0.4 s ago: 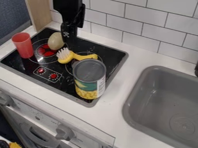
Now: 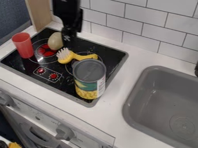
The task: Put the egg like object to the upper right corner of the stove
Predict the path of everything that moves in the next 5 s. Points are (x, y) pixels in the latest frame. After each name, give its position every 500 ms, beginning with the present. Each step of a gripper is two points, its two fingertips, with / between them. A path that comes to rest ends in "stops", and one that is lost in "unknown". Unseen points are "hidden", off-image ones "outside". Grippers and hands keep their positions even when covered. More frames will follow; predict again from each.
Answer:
beige egg-like object: (57, 41) (57, 41) (57, 41) (57, 41) (56, 41) (57, 38) (71, 30) (98, 35) (114, 49) (115, 57) (113, 56)
black robot gripper: (70, 48)/(69, 34) (68, 44)/(62, 33) (67, 40)/(54, 32) (65, 41)/(51, 34) (63, 45)/(52, 37) (62, 46)/(53, 37) (73, 38)/(68, 29) (94, 43)/(98, 33) (107, 58)/(114, 47) (107, 66)/(115, 53) (105, 64)/(114, 49)

